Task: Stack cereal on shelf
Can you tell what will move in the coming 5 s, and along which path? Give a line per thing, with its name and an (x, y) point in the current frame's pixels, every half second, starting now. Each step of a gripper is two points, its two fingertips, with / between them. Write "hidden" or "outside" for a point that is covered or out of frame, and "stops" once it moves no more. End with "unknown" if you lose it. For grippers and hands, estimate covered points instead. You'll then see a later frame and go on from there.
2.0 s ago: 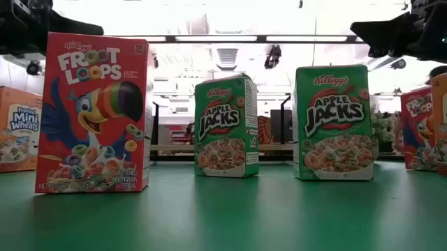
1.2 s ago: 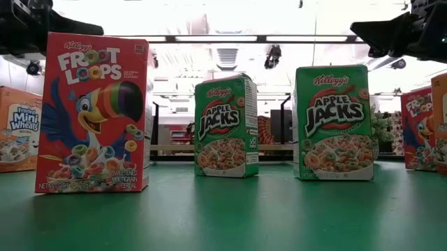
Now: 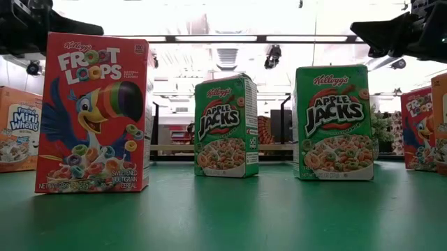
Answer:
orange Mini-Wheats box: (14, 130) (14, 130) (14, 130) (14, 130) (14, 130) (14, 130) (14, 130) (14, 130) (14, 130) (16, 116) (18, 99)
robot's left gripper: (102, 30)/(102, 30) (102, 30)/(102, 30) (102, 30)/(102, 30) outside outside outside (69, 48)/(69, 48) (29, 79)/(43, 77) (15, 92)/(43, 91) (17, 102)/(39, 102) (27, 97)/(40, 96)
robot's right gripper: (345, 41)/(345, 41) (345, 41)/(345, 41) (346, 41)/(346, 41) (346, 39)/(346, 40) (345, 37)/(345, 37) outside outside outside outside stops

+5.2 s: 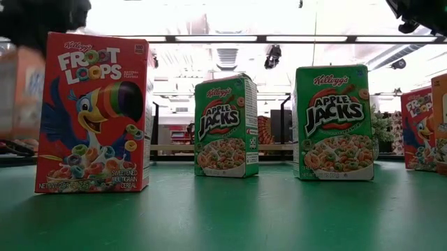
orange Mini-Wheats box: (19, 93) (121, 21) (174, 13) (184, 53) (184, 92) (180, 110) (176, 118) (172, 123) stops
robot's left gripper: (45, 70)/(55, 67) outside outside (193, 40)/(191, 39) (189, 81)/(188, 78) (188, 97)/(186, 96) (184, 104)/(183, 103) (180, 111)/(178, 110) stops

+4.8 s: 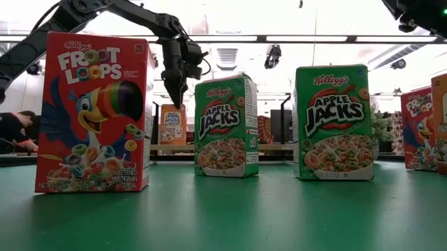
robot's left gripper: (181, 110)/(179, 109) (183, 102)/(181, 101) (201, 78)/(199, 76) (210, 25)/(208, 22) outside outside (156, 11)/(156, 8) (145, 16)/(145, 13) (149, 21)/(149, 18) stops
robot's right gripper: outside outside (356, 1)/(356, 1) outside (343, 4)/(343, 4) (298, 15)/(298, 15) (278, 28)/(278, 28) (328, 63)/(328, 63) (314, 76)/(315, 80) (315, 96)/(316, 100) (319, 112)/(320, 113)

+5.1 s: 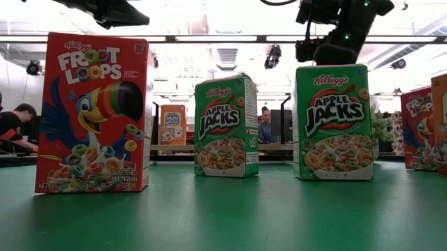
red Froot Loops box: hidden hidden (251, 68) (239, 70) hidden hidden hidden hidden hidden hidden hidden
robot's left gripper: (150, 22)/(149, 20) (150, 23)/(150, 21) (150, 23)/(150, 21) (150, 23)/(150, 21) (149, 24)/(149, 22) (149, 26)/(149, 24) (149, 26)/(149, 24) (149, 26)/(149, 24) (149, 26)/(149, 24) (148, 29)/(148, 27) (148, 31)/(147, 29)
robot's right gripper: (318, 111)/(319, 112) (311, 101)/(312, 103) (265, 51)/(267, 55) (236, 67)/(236, 68) (222, 96)/(223, 95) (223, 106)/(223, 105) (223, 110)/(224, 109) (223, 108)/(223, 107) (221, 82)/(222, 84) (227, 99)/(227, 99) (223, 112)/(223, 112)

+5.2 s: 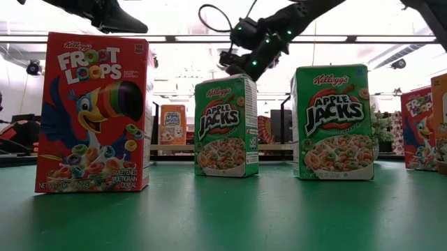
robot's left gripper: (148, 31)/(147, 29) (148, 31)/(147, 29) (148, 31)/(147, 29) (148, 31)/(147, 29) (148, 30)/(147, 29) (148, 30)/(148, 28) (152, 43)/(153, 38) (123, 78)/(126, 72) (119, 91)/(128, 81) (120, 103)/(132, 96) (121, 112)/(131, 108)
robot's right gripper: (222, 109)/(222, 109) (226, 116)/(226, 116) (229, 116)/(230, 116) (230, 116)/(230, 116) (222, 118)/(222, 118) (224, 81)/(224, 81) (243, 61)/(243, 61) (250, 66)/(250, 66) (250, 66)/(250, 66) (252, 69)/(252, 69) (252, 71)/(252, 71)

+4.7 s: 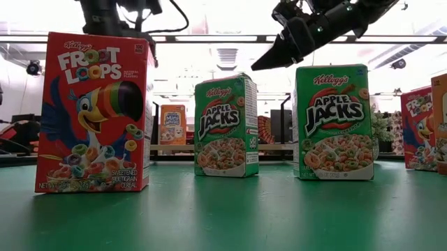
green Apple Jacks box: hidden hidden hidden (152, 96) (203, 61) (228, 87) (240, 104) hidden hidden hidden hidden
robot's left gripper: (120, 108)/(132, 102) (121, 111)/(130, 108) (123, 109)/(130, 106) (153, 75)/(156, 69) (198, 46)/(200, 43) (226, 75)/(230, 72) (237, 86)/(242, 84) (239, 100)/(245, 98) (239, 100)/(245, 98) (239, 98)/(245, 96) (225, 74)/(230, 72)
robot's right gripper: (252, 69)/(252, 70) (252, 71)/(252, 71) (252, 71)/(252, 71) (253, 68)/(253, 68) (263, 62)/(263, 62) (265, 62)/(265, 62) (266, 63)/(266, 63) (266, 63)/(266, 63) (265, 62)/(265, 62) (265, 62)/(265, 62) (261, 51)/(261, 51)

